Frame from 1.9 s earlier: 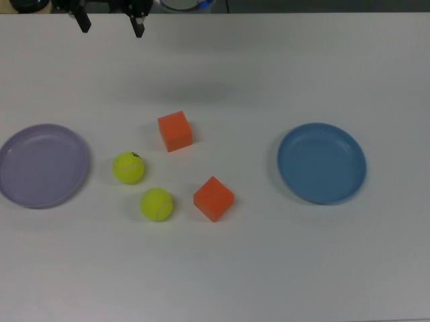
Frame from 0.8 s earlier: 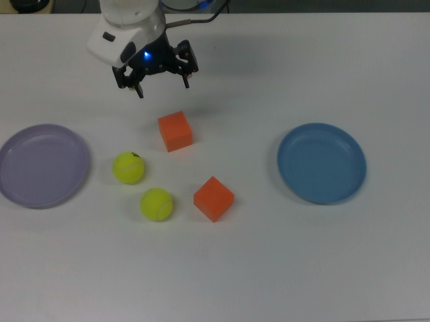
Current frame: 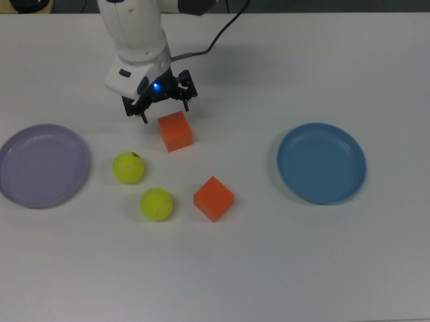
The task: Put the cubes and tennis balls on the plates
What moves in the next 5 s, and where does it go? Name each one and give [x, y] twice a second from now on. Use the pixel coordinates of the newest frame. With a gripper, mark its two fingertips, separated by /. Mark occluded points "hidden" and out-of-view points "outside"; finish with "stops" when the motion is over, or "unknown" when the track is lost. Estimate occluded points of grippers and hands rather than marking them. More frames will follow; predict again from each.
orange cube: [175, 131] [175, 131] [180, 133] [217, 125] [278, 129] [311, 141] [318, 150] [318, 153] stops
gripper: [148, 120]/[186, 109] [157, 133]/[193, 121] [164, 139]/[189, 131] [207, 127]/[234, 120] [270, 124]/[297, 117] [297, 145]/[322, 140] [305, 153]/[330, 148] [301, 153]/[339, 145] [271, 156]/[315, 156] [210, 169]/[254, 169] [182, 178]/[224, 165]

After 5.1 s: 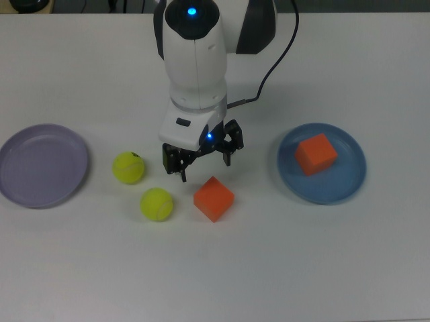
orange cube: [214, 199] [214, 199] [214, 199] [215, 200] [218, 201] [271, 157] [322, 136] [324, 143] [317, 140] stops
gripper: [186, 178]/[226, 164] [195, 185]/[233, 168] [191, 199]/[227, 179] [188, 207]/[221, 185] [203, 207]/[226, 192] [251, 162]/[276, 148] [302, 136]/[328, 128] [304, 143]/[329, 137] [302, 143]/[334, 135] [286, 107]/[329, 98] [163, 112]/[211, 103]

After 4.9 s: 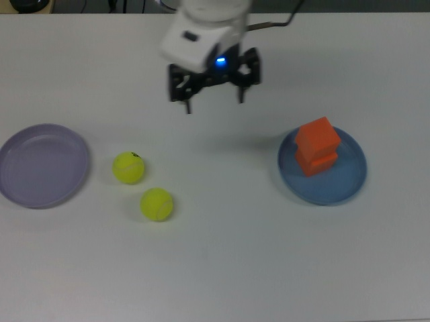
yellow tennis ball with black logo: [128, 168] [128, 168] [128, 168] [128, 168] [128, 168] [130, 168] [123, 164] [61, 141] [45, 153] [48, 166] [50, 171]
gripper: [190, 109]/[237, 100] [119, 115]/[164, 107] [105, 135]/[148, 129] [98, 153]/[138, 148] [103, 161]/[143, 156] [117, 175]/[154, 169] [116, 176]/[144, 172] [47, 146]/[75, 147] [36, 161]/[63, 164] [31, 168]/[66, 172] [40, 171]/[84, 174]

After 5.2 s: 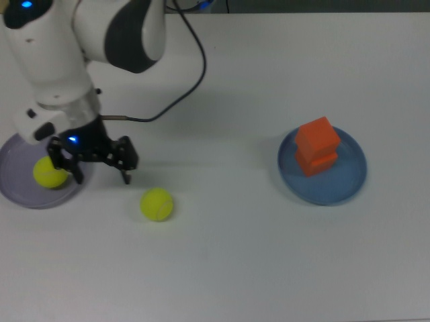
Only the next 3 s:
yellow tennis ball: [157, 204] [157, 204] [157, 204] [163, 205] [148, 199] [72, 141] [48, 134]
gripper: [77, 180]/[121, 180] [135, 190]/[177, 188] [137, 200]/[177, 198] [148, 205]/[181, 203] [134, 199]/[164, 198] [60, 139]/[90, 142] [37, 131]/[65, 136]

